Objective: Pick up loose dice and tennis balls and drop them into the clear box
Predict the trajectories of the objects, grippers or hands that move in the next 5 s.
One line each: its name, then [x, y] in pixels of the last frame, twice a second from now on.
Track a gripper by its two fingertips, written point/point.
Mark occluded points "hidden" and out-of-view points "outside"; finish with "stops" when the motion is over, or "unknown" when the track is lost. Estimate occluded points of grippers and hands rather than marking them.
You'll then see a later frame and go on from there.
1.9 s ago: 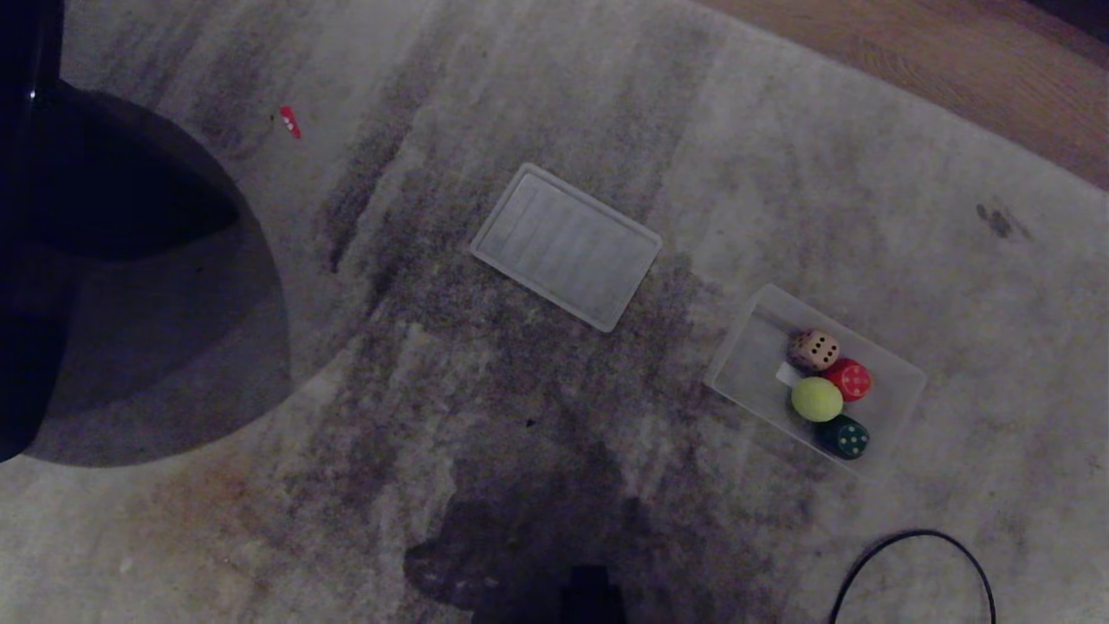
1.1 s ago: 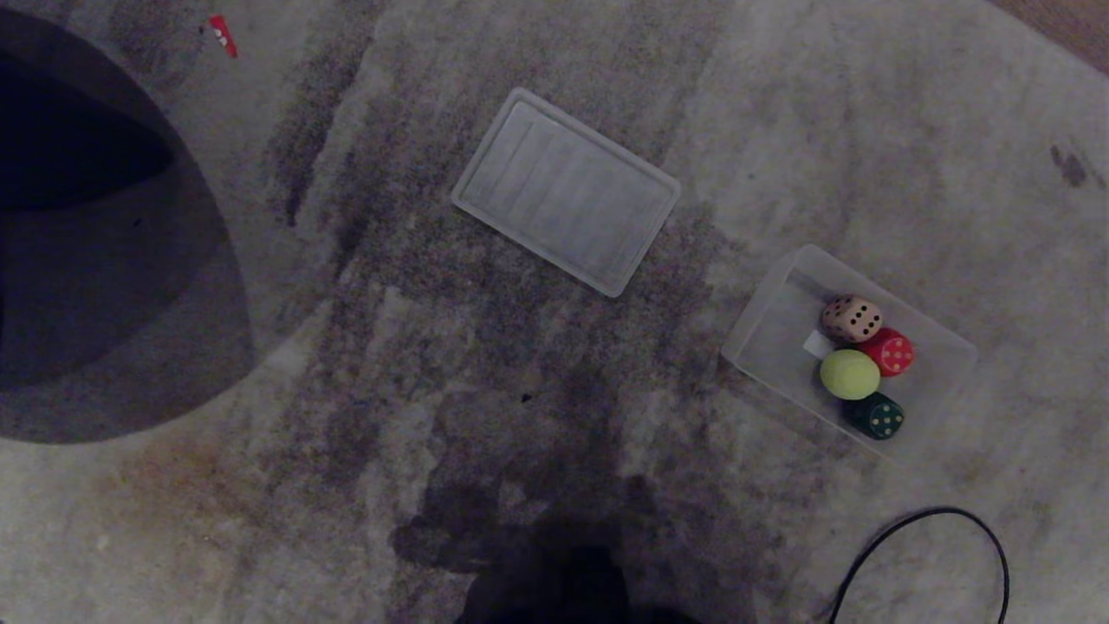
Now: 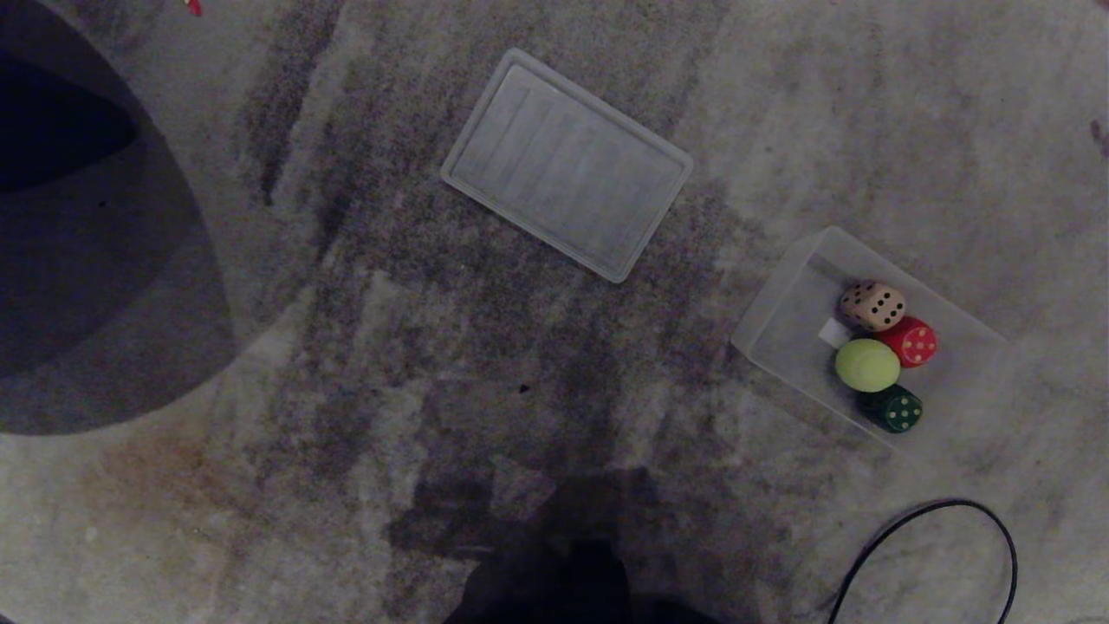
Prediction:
yellow die with black dots: hidden [1052, 475] [938, 404] [822, 335] [814, 354] [818, 350] [818, 350] [818, 350] [816, 351] [812, 353] [802, 360]
robot's right gripper: outside [1019, 468]/[1083, 488] [857, 345]/[900, 367] [806, 321]/[850, 344] [835, 355]/[893, 381] [978, 476]/[1015, 486] outside outside stops

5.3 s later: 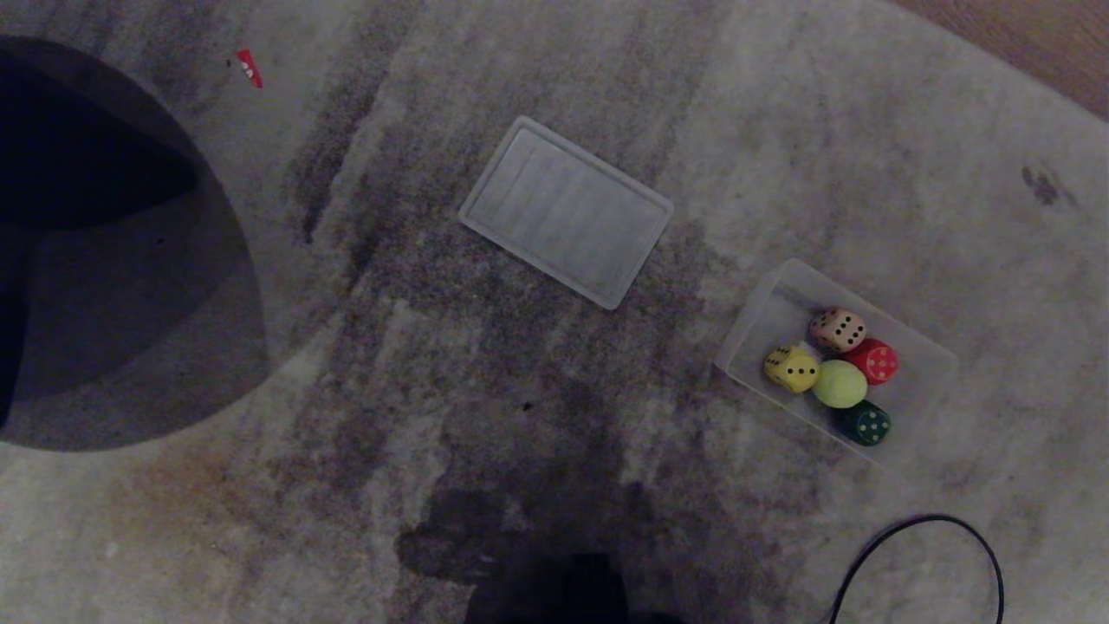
yellow die with black dots: [792, 367] [776, 385] [762, 403] [751, 422] [744, 443] [738, 464] [732, 486] [728, 508] [726, 532] [724, 554] [723, 574]

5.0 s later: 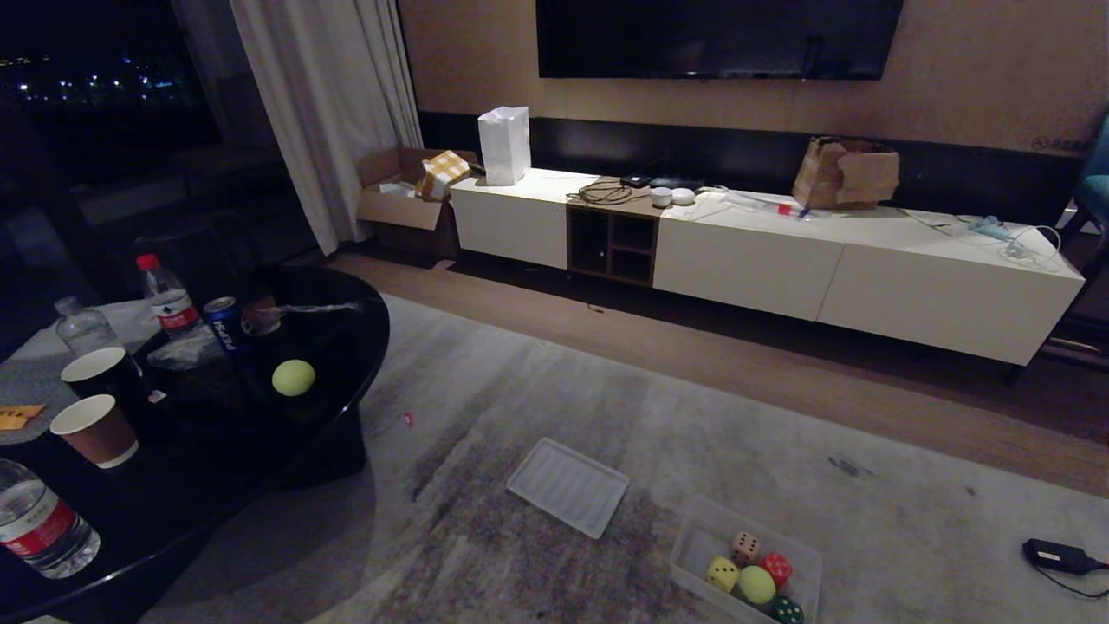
yellow die with black dots: [723, 574] [791, 609] [809, 619] hidden hidden hidden hidden hidden hidden hidden hidden

